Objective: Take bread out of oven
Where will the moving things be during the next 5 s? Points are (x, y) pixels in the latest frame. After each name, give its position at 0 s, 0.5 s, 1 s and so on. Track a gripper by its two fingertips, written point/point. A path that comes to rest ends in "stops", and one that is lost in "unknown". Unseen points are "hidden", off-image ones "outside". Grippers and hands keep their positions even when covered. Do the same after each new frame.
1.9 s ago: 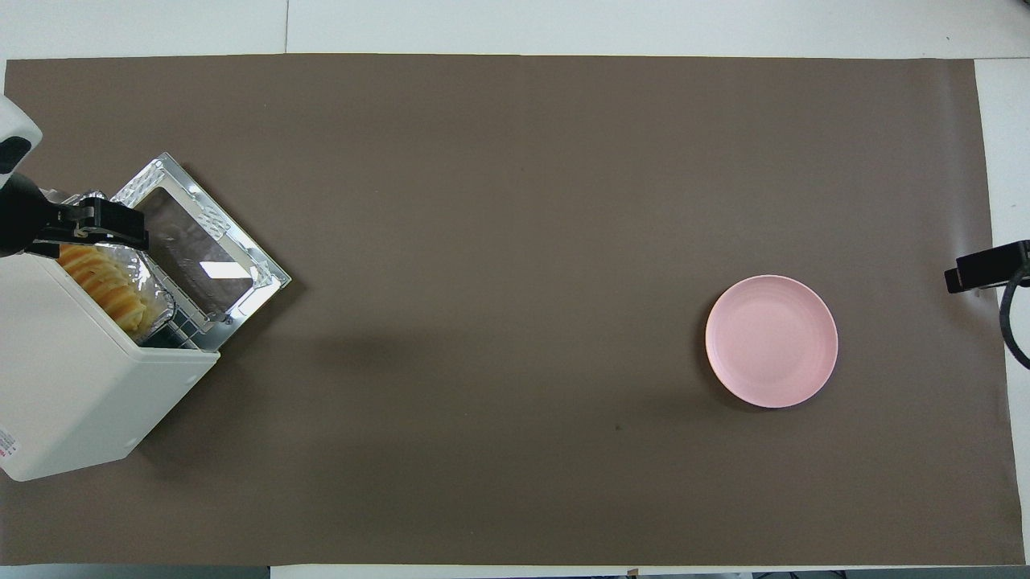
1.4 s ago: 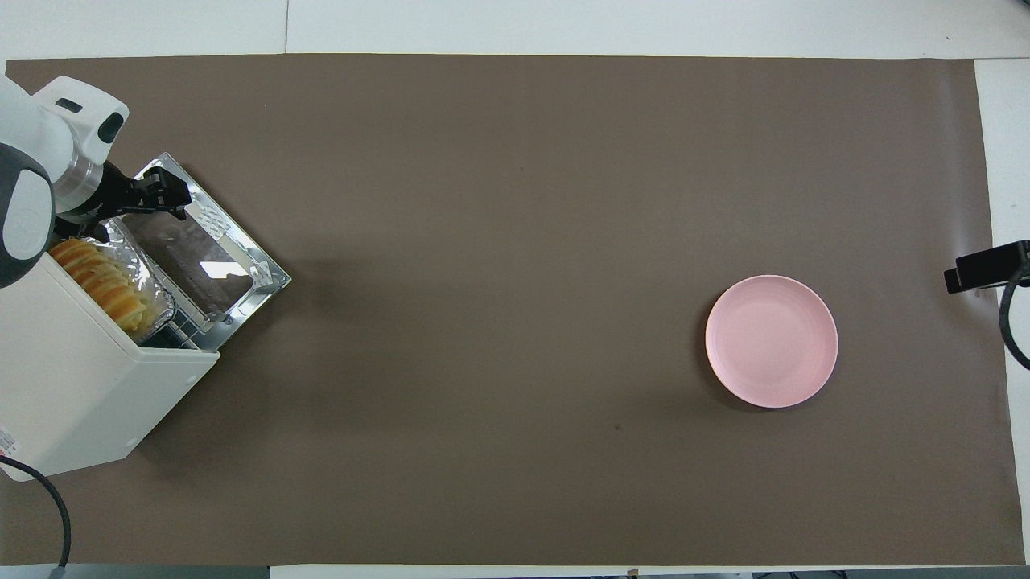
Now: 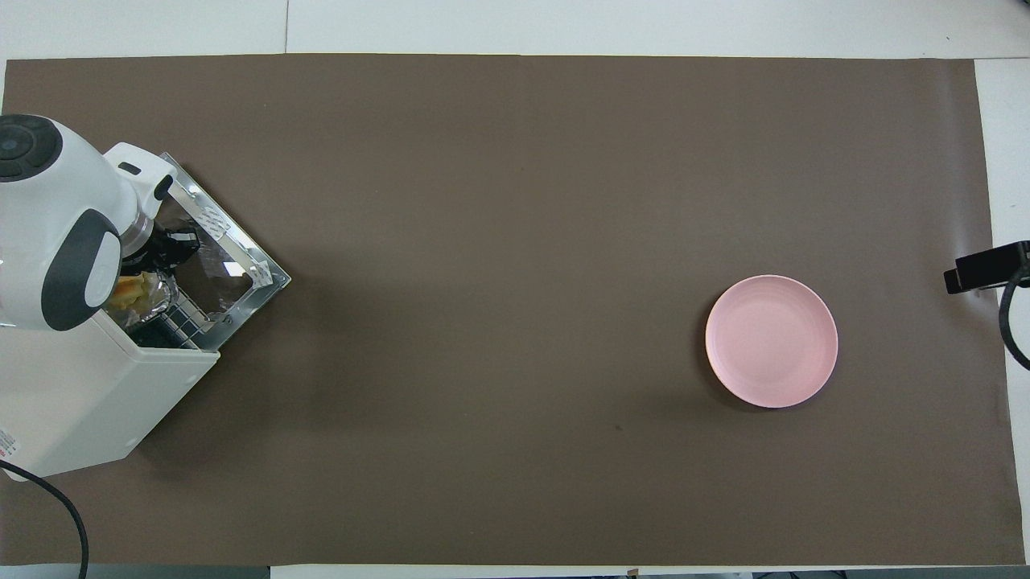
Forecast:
aluminium foil tray: (109, 259) (287, 239) (412, 248) (457, 268) (459, 270) (459, 270) (459, 270) (459, 270) (459, 270) (466, 266) (530, 231)
golden ridged bread roll: (106, 267) hidden hidden hidden (455, 262) (455, 262) (455, 262) (455, 262) (455, 262) (464, 259) (526, 225)
robot's left gripper: (164, 267)/(163, 267) (341, 221)/(340, 221) (476, 270)/(476, 270) (502, 268)/(475, 270) (315, 219)/(243, 240) (175, 265)/(92, 286) (163, 278)/(80, 298) (161, 285)/(77, 302) (151, 286)/(67, 298) stops
robot's right gripper: outside/(954, 281) outside/(953, 288) outside/(957, 291) outside/(959, 291) (1019, 285)/(929, 292) (789, 280)/(711, 284) (613, 272)/(548, 266) (553, 255)/(497, 245) (533, 257)/(487, 251) (510, 254)/(508, 254) (547, 223)/(546, 223)

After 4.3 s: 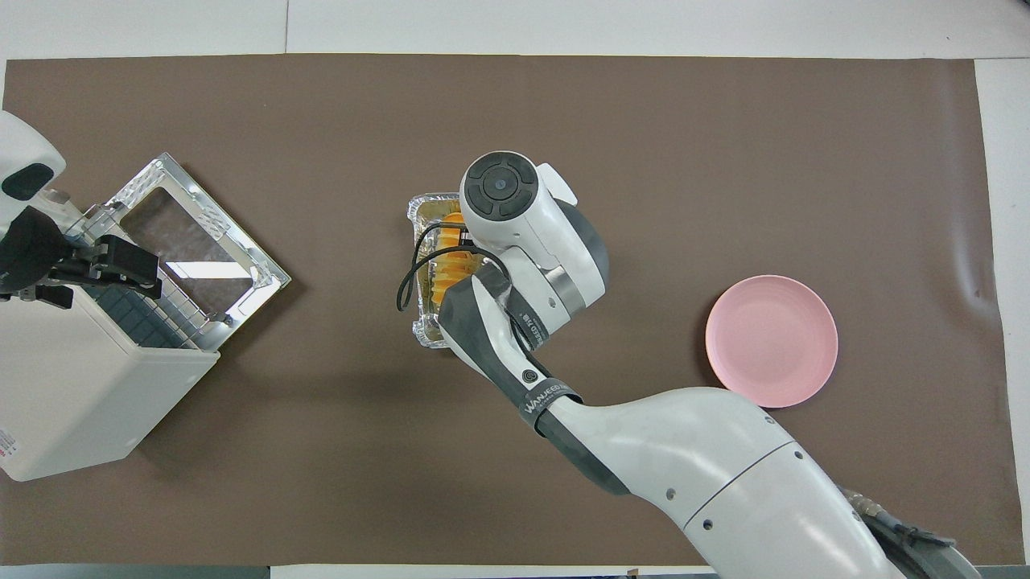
aluminium foil tray: (459, 270) (479, 259) (584, 202) (698, 172) (736, 172) stops
golden ridged bread roll: (455, 262) (477, 253) (578, 197) (688, 169) (723, 169) (723, 170) (723, 170) (723, 170) (723, 169) (728, 167) (757, 180)
robot's right gripper: (522, 255)/(498, 252) (519, 247)/(519, 247) (621, 181)/(620, 181) (738, 153)/(737, 153) (762, 157)/(761, 157) (788, 158)/(748, 160) (773, 154)/(714, 162) (759, 166)/(704, 174) (738, 167)/(715, 169) (728, 167)/(722, 168) (760, 171)/(753, 171)

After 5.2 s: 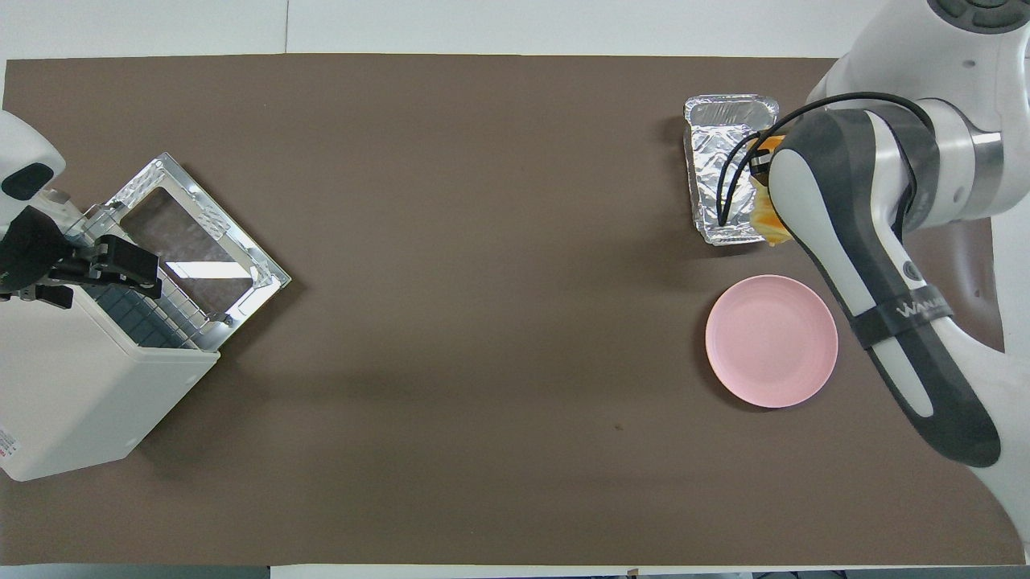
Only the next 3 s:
golden ridged bread roll: (776, 190) (772, 266) (755, 313) stops
robot's right gripper: (779, 186)/(772, 187) (781, 279)/(774, 280) (757, 319)/(751, 320) (768, 319)/(738, 322) (808, 295)/(744, 301) (932, 258)/(857, 271) (1022, 276)/(934, 294)

